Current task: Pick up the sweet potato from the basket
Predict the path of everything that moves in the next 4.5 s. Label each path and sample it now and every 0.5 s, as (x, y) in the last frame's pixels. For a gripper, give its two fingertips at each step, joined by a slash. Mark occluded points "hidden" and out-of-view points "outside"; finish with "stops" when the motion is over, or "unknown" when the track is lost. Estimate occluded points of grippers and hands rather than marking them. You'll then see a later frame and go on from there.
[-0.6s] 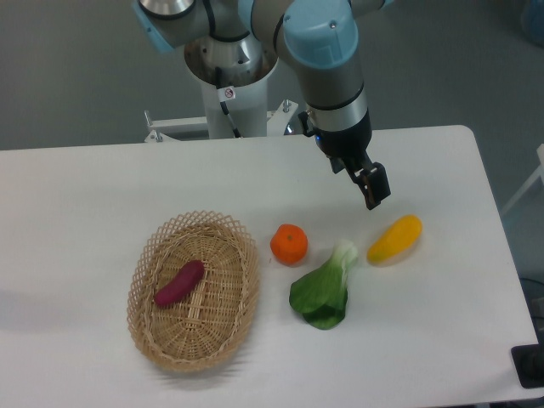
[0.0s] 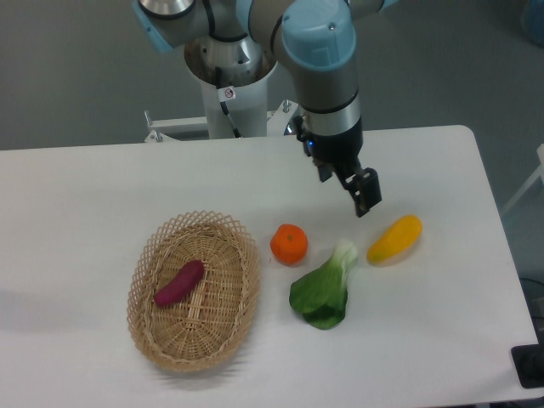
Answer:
purple sweet potato: (179, 284) (179, 284) (179, 284) (179, 284) (179, 284) (179, 284) (178, 285) (189, 288) (259, 272) (337, 227)
gripper: (367, 210)/(332, 178) (308, 235)/(258, 218) (246, 280)/(198, 267) (220, 277)/(181, 255) (212, 278)/(176, 254) (208, 280)/(172, 257) (197, 279)/(185, 271) (198, 282)/(190, 277) (273, 262)/(263, 257) (374, 215)/(364, 209)

